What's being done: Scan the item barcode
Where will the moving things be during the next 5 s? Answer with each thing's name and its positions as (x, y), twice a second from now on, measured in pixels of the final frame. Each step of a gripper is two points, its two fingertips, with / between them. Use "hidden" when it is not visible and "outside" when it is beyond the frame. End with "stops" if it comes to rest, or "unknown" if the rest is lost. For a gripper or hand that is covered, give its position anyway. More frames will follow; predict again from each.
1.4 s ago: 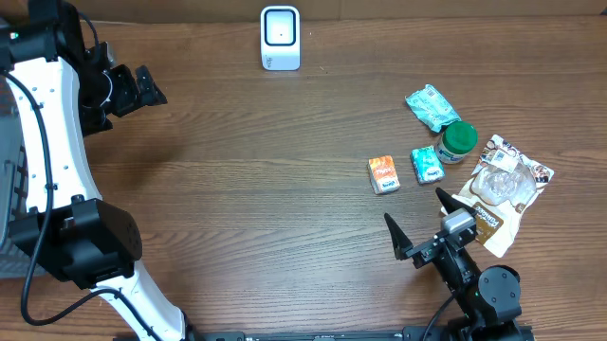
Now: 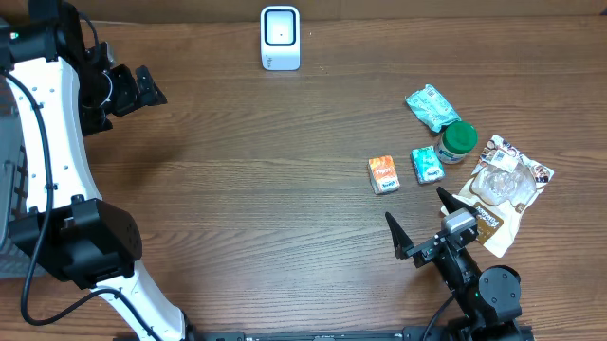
robot's left gripper: (113, 123)/(158, 100) (120, 116)/(167, 95) (143, 177)/(199, 164) (138, 216)/(195, 205) (141, 179)/(195, 175) (153, 188)/(205, 188) (158, 201)/(208, 200) stops

